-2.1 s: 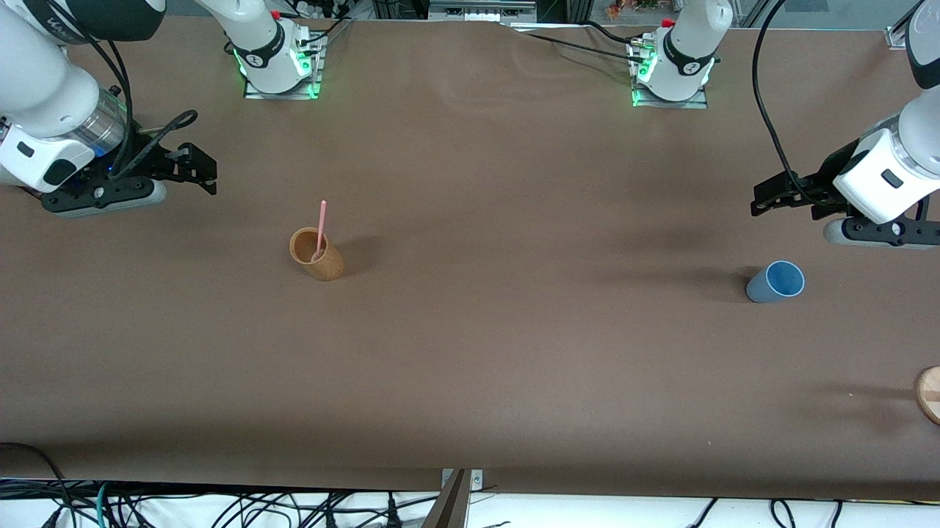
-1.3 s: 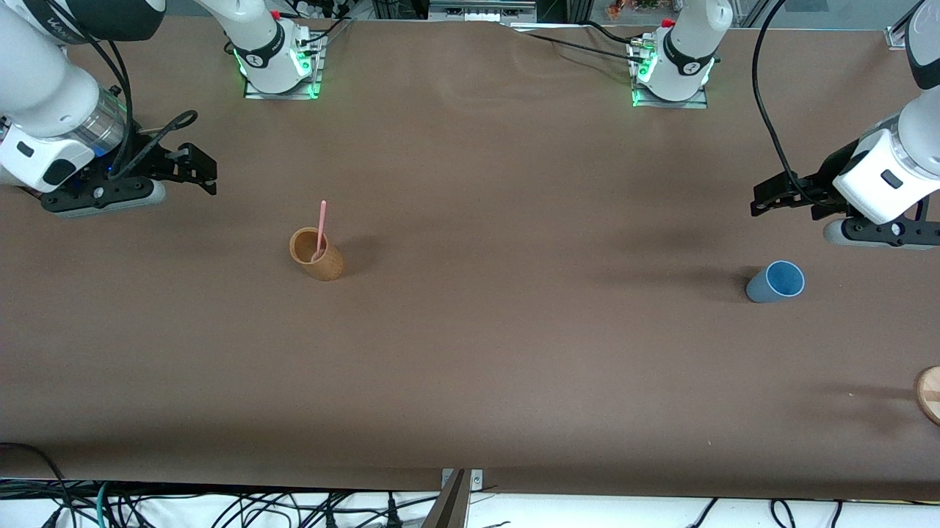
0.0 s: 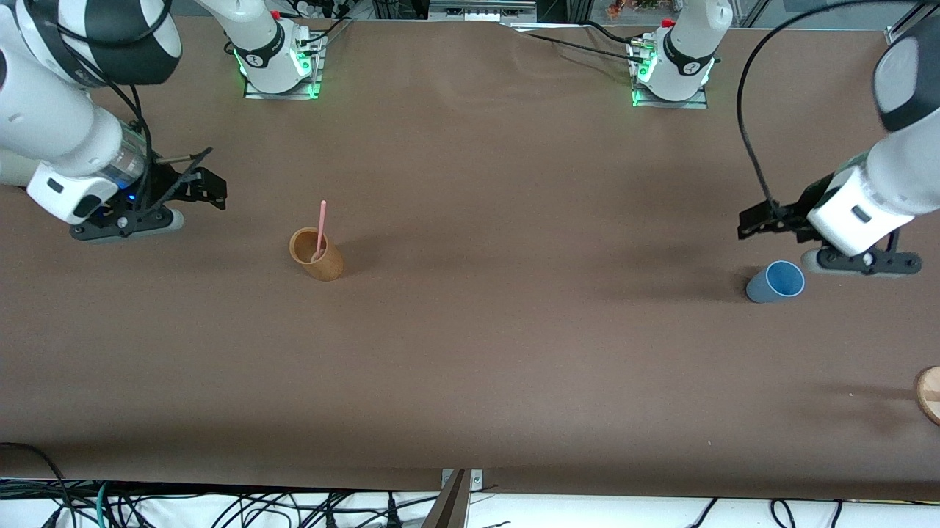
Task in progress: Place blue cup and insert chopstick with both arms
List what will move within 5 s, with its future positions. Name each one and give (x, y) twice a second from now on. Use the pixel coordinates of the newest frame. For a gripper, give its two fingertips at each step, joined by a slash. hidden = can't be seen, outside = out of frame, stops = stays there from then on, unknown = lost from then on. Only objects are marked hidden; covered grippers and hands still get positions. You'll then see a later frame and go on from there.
blue cup: (775, 282) hidden (775, 282) (775, 282) (776, 282) (776, 282) (777, 282) hidden hidden (513, 273) hidden
pink chopstick: (320, 232) (320, 232) (320, 232) (320, 232) (320, 232) (320, 232) (320, 231) (321, 231) (322, 219) (324, 202) (336, 192)
robot's left gripper: (740, 237)/(793, 240) (720, 277)/(768, 282) (741, 273)/(787, 279) (735, 270)/(779, 277) (736, 273)/(778, 279) (751, 277)/(763, 278) (760, 282)/(763, 282) (653, 286)/(655, 287) (543, 275)/(546, 275) (494, 270)/(496, 271) (487, 270)/(501, 271)
robot's right gripper: (168, 214)/(221, 206) (212, 229)/(260, 220) (264, 228)/(305, 230) (288, 232)/(323, 241) (299, 225)/(330, 237) (307, 223)/(332, 234) (319, 223)/(335, 230) (325, 225)/(328, 226) (315, 209)/(319, 210) (325, 184)/(328, 186) (338, 177)/(341, 179)

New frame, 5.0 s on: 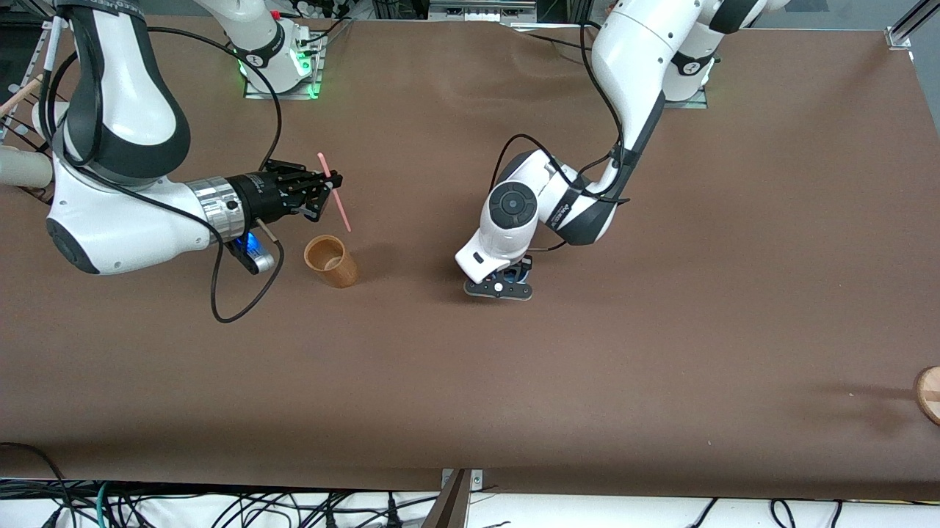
pink chopstick: (335, 192) (363, 197) (415, 216) (491, 237) (520, 239) (523, 240) (524, 252) stops
robot's left gripper: (488, 270)/(501, 271) (472, 265)/(512, 268) (535, 258)/(584, 260) (722, 252)/(776, 253) (800, 196)/(854, 197) (752, 183)/(807, 189) (748, 183)/(802, 190) (754, 185)/(809, 191) stops
robot's right gripper: (337, 177)/(340, 179) (367, 183)/(370, 186) (416, 200)/(418, 203) (500, 228)/(502, 232) (532, 228)/(534, 231) (537, 226)/(539, 229) (526, 226)/(534, 241) (505, 226)/(524, 265) (429, 228)/(461, 261) (316, 235)/(359, 248) (166, 227)/(217, 216)

